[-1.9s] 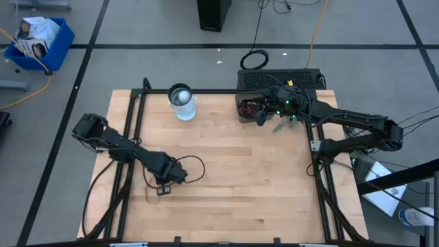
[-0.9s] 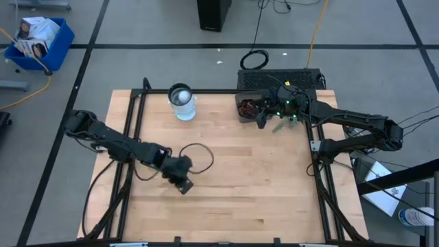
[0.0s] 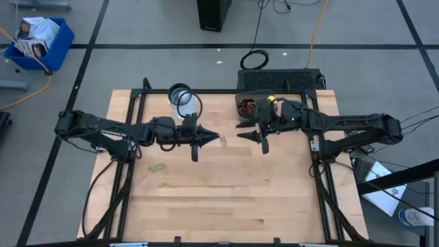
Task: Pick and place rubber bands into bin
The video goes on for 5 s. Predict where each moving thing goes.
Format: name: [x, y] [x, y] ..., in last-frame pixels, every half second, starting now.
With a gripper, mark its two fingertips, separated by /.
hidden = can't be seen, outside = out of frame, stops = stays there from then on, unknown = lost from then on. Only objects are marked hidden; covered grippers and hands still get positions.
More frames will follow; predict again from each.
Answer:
tan rubber band: [223, 142] [223, 143] [223, 144] [224, 144] [225, 145] [233, 130] [254, 108] [254, 97] [254, 103] [257, 106] [258, 107]
robot's left gripper: [219, 135]/[220, 136] [219, 135]/[220, 136] [220, 136]/[220, 137] [219, 134]/[220, 138] [219, 136]/[219, 144] [216, 141]/[216, 151] [198, 150]/[201, 159] [194, 148]/[197, 157] stops
robot's right gripper: [238, 133]/[237, 126] [225, 141]/[224, 134] [219, 143]/[219, 136] [219, 140]/[218, 140] [219, 140]/[219, 140] [227, 132]/[227, 132] [249, 99]/[249, 99] [251, 86]/[251, 86] [251, 96]/[251, 96] [252, 100]/[252, 100] [259, 94]/[259, 93]

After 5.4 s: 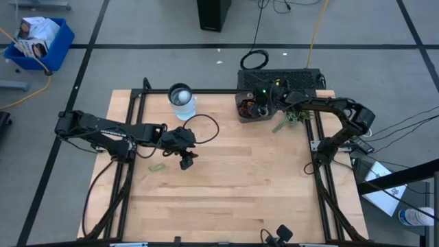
green rubber band: [157, 167] [157, 167] [157, 167] [157, 167] hidden hidden hidden hidden hidden [212, 161] [221, 130]
robot's left gripper: [196, 147]/[198, 156] [197, 147]/[200, 156] [199, 149]/[202, 158] [171, 164]/[175, 172] [156, 163]/[162, 170] [153, 165]/[159, 172] [152, 167]/[158, 173] [155, 169]/[157, 170] [164, 175]/[164, 175] [211, 165]/[210, 165] [221, 132]/[221, 132]
robot's right gripper: [253, 99]/[254, 98] [252, 100]/[256, 97] [247, 100]/[251, 96] [244, 110]/[246, 105] [244, 110]/[246, 105] [244, 110]/[246, 105] [244, 110]/[246, 105] [244, 110]/[246, 105] [244, 110]/[246, 105] [244, 110]/[246, 105] [235, 126]/[236, 119]

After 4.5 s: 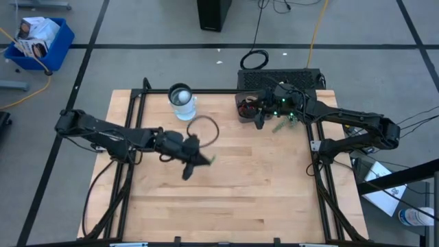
green rubber band: [212, 161] [221, 130] [221, 130] [221, 130] [220, 130] [221, 131] [224, 132] [237, 111] [251, 102] [252, 108] [253, 109]
robot's left gripper: [211, 165]/[210, 165] [221, 132]/[221, 132] [221, 132]/[221, 132] [221, 131]/[221, 132] [221, 131]/[221, 132] [220, 129]/[221, 134] [215, 128]/[217, 137] [196, 134]/[199, 142] stops
robot's right gripper: [244, 110]/[246, 105] [235, 126]/[236, 119] [223, 135]/[223, 128] [221, 139]/[220, 132] [221, 135]/[221, 135] [221, 135]/[221, 135] [222, 134]/[222, 134] [236, 114]/[236, 114] [251, 100]/[251, 100] [255, 106]/[255, 106] [254, 108]/[255, 107]

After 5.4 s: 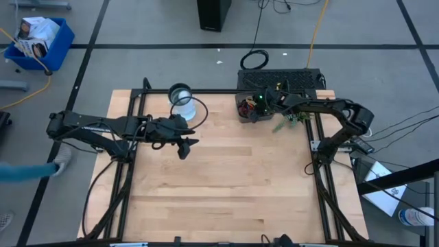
robot's left gripper: [196, 132]/[199, 140] [197, 130]/[200, 139] [181, 122]/[184, 131] [168, 123]/[169, 131] [161, 123]/[161, 130] [163, 123]/[164, 131] [170, 129]/[171, 136] stops
robot's right gripper: [253, 109]/[256, 106] [252, 108]/[255, 103] [269, 122]/[271, 115] [281, 127]/[282, 121] [285, 128]/[286, 122] [282, 129]/[283, 123] [279, 131]/[279, 124] [275, 135]/[275, 129] stops

